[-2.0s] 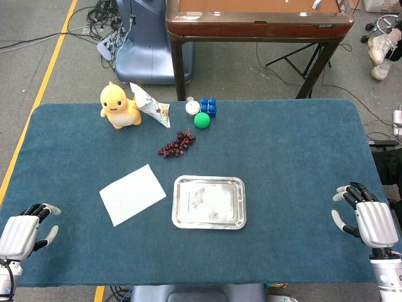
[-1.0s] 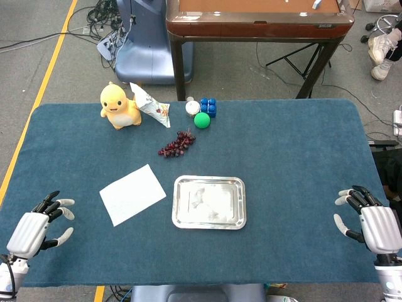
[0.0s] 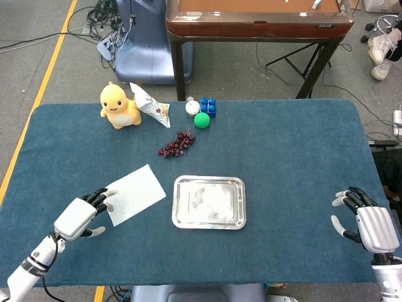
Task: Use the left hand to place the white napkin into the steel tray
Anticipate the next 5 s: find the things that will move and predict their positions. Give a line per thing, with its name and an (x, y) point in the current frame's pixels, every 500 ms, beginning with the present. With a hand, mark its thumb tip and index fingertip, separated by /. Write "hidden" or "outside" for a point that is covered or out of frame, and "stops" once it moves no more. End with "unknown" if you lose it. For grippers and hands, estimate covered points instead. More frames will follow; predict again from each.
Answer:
left robot hand: (104, 229)/(112, 209) (107, 223)/(120, 201) (106, 220)/(118, 201) (107, 217)/(118, 200) (103, 217)/(114, 199) (101, 214)/(111, 197) (100, 214)/(110, 196) (102, 215)/(111, 197) (104, 215)/(113, 198) stops

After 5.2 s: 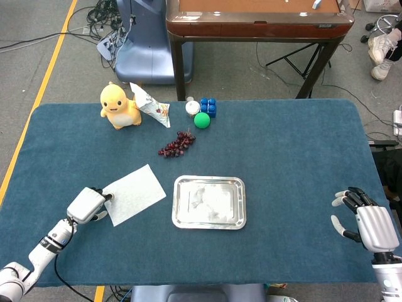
white napkin: (133, 194) (133, 194) (134, 194) (134, 193) (135, 192) (135, 191) (134, 189) (134, 186) (138, 184) (145, 188) (153, 196)
left robot hand: (107, 213)/(113, 199) (108, 212)/(113, 199) (109, 211)/(113, 199) (109, 209)/(112, 199) (109, 208)/(112, 199) (109, 206)/(110, 200) (107, 201)/(108, 198) (106, 197)/(106, 193) (110, 197)/(110, 193) (118, 202)/(119, 199) (125, 207)/(126, 203)

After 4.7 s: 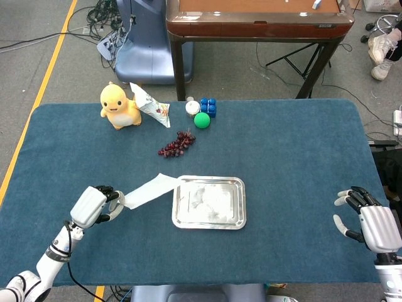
white napkin: (149, 191) (155, 199) (160, 212) (166, 214) (174, 207) (182, 204) (191, 204) (200, 204) (208, 203) stops
left robot hand: (122, 205)/(123, 201) (127, 209)/(128, 205) (131, 212)/(132, 208) (137, 214)/(137, 210) (145, 210)/(146, 206) (153, 207)/(154, 204) (162, 207)/(163, 203) (169, 207)/(171, 204) (174, 207)/(177, 201) (172, 205)/(179, 196) (150, 205)/(160, 189)

